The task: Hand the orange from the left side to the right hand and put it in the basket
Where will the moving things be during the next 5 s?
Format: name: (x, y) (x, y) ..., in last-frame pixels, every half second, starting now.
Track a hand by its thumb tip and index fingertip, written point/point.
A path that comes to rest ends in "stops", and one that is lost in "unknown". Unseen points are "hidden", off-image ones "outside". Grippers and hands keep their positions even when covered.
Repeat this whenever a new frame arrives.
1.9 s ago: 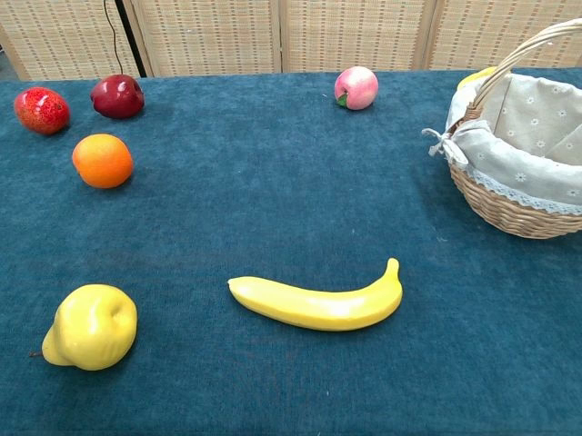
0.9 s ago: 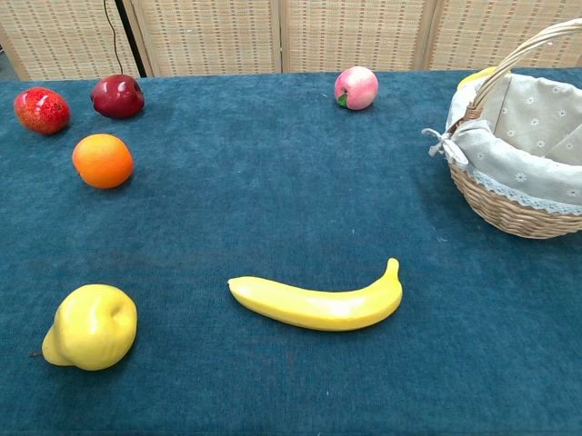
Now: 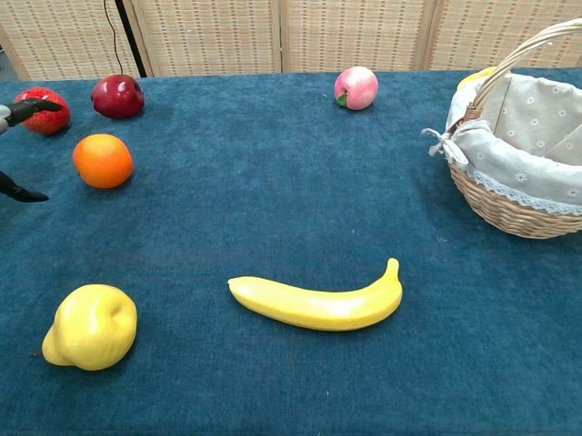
orange: (103, 161) (103, 161) (109, 161) (152, 141) (237, 144) (297, 186) (316, 202) (312, 202) (306, 201) stops
left robot hand: (47, 198)/(62, 107) (86, 200)/(108, 116) (108, 192)/(128, 141) (153, 178)/(174, 119) (231, 183)/(258, 121) (292, 220)/(317, 163) (310, 236)/(336, 179) (293, 231)/(340, 131) (174, 165)/(220, 39) outside outside

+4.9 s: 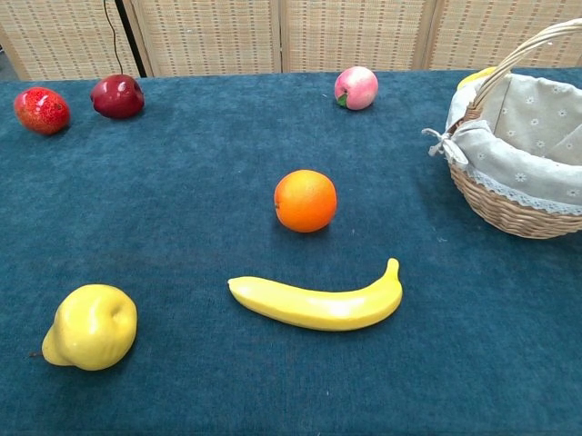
orange: (306, 201) (306, 201) (306, 201) (306, 201) (306, 201) (306, 201) (306, 201) (309, 200) (320, 170) (376, 104) (464, 39)
right robot hand: outside (580, 272)/(527, 153) (534, 283)/(430, 163) (463, 240)/(378, 110) (388, 251)/(312, 142) (344, 248)/(286, 157) (330, 240)/(291, 159) (329, 229)/(314, 170) (339, 200)/(329, 141) (398, 149)/(384, 61) (477, 93)/(467, 9)

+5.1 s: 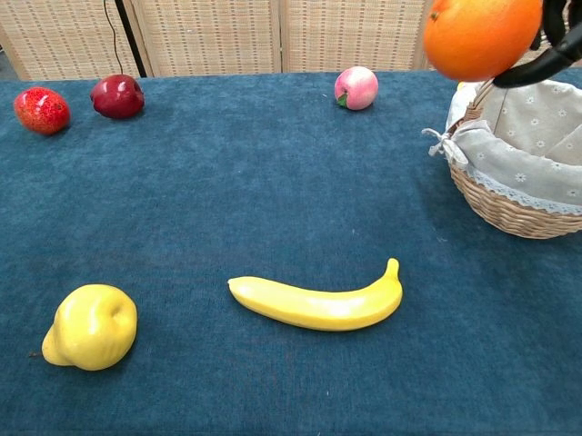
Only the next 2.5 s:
orange: (483, 26) (554, 26) (580, 36) (549, 139) (530, 156) (517, 157)
robot's right hand: (518, 44) outside outside outside outside outside

